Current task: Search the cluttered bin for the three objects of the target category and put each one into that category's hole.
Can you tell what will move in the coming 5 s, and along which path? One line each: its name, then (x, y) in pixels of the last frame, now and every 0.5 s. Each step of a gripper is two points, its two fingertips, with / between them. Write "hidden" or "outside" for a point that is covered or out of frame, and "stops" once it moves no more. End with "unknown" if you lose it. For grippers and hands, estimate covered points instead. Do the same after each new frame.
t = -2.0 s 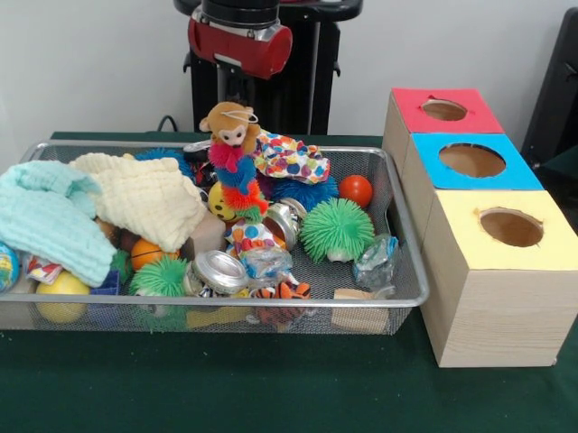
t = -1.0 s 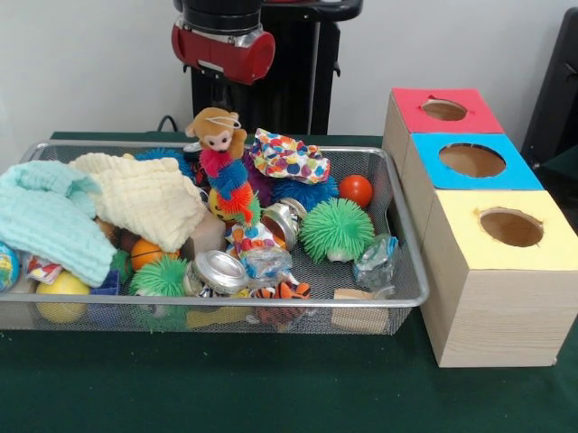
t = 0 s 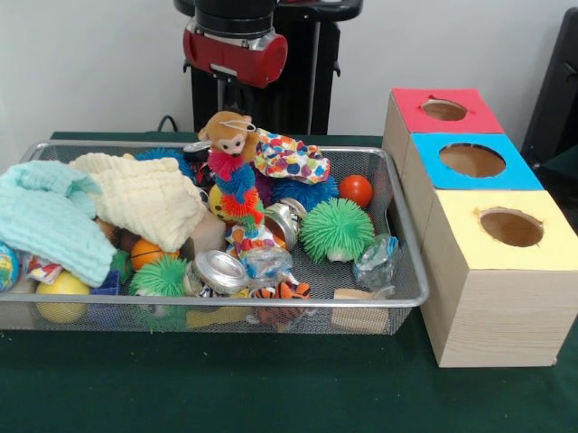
brown plush monkey: (230, 136) (232, 168) (223, 240) stops
multicoloured spiky rubber toy: (237, 189) (233, 213) (213, 247) stops
gripper: (236, 134)/(226, 131) (243, 135)/(213, 125) (247, 137)/(216, 128) (256, 152)/(223, 143) (270, 168)/(237, 157) (250, 201)/(218, 189) (218, 220)/(183, 207) (187, 221)/(153, 208) (184, 233)/(151, 220) (200, 244)/(167, 233) (229, 237)/(197, 228)

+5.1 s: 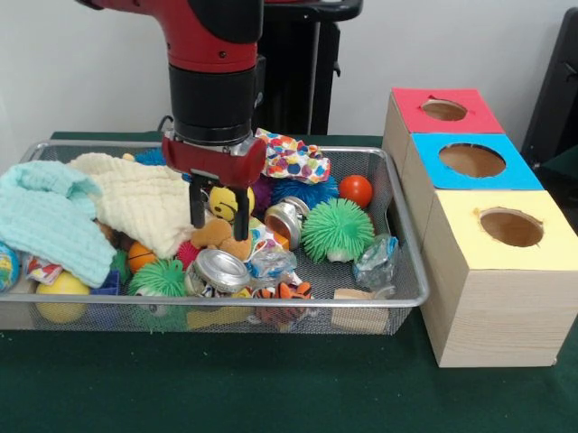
gripper: (226, 238)/(195, 230) (239, 226)/(208, 218) (244, 230)/(213, 222) (263, 234)/(232, 226) (253, 227)/(221, 218) (229, 228)/(195, 217) (202, 231)/(167, 219) (190, 232)/(155, 220) (172, 236)/(138, 223) (180, 239)/(147, 227) (197, 246)/(165, 235)

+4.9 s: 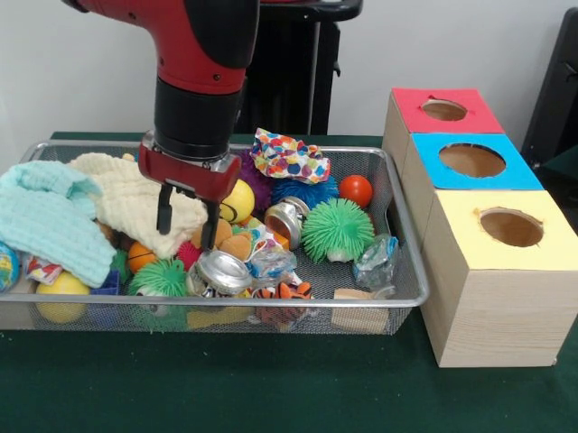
crushed silver can: (219, 277) (231, 279) (228, 280) (228, 280) (228, 280) (228, 280) (226, 278) (227, 278) (228, 278) (230, 279) (234, 278)
crushed clear plastic bottle: (272, 267) (276, 267) (276, 267) (276, 267) (276, 267) (276, 267) (275, 267) (274, 266) (274, 266) (277, 265) (284, 265)
striped plush tiger: (281, 302) (284, 302) (284, 302) (284, 302) (284, 302) (284, 302) (284, 302) (284, 302) (284, 302) (287, 302) (297, 302)
gripper: (194, 245)/(162, 234) (212, 248)/(181, 238) (230, 246)/(199, 237) (243, 243)/(212, 234) (244, 232)/(213, 224) (230, 231)/(199, 222) (217, 239)/(186, 229) (217, 243)/(186, 233) (217, 247)/(187, 237) (225, 251)/(195, 242) (234, 255)/(204, 247)

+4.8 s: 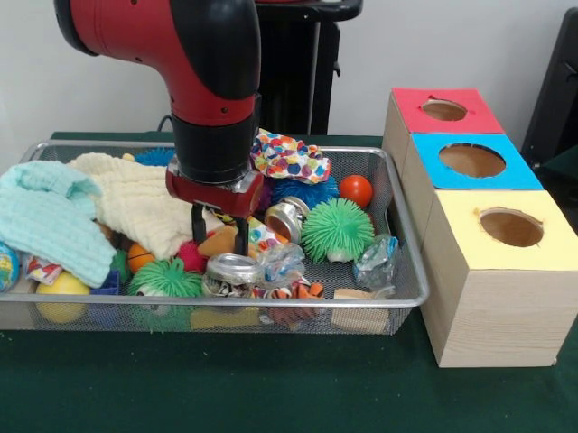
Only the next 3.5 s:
brown plush monkey: (227, 245) (236, 246) (251, 241) (254, 236) (264, 224) (276, 200) (282, 148) (288, 97)
crushed clear plastic bottle: (281, 265) (288, 264) (303, 264) stops
striped plush tiger: (293, 302) (303, 303) (310, 304) stops
gripper: (231, 255)/(201, 246) (235, 252)/(213, 246) (236, 236)/(236, 236) (239, 227)/(239, 227) (242, 221)/(242, 221) (262, 188)/(262, 188) (263, 138)/(263, 138) (272, 71)/(272, 71)

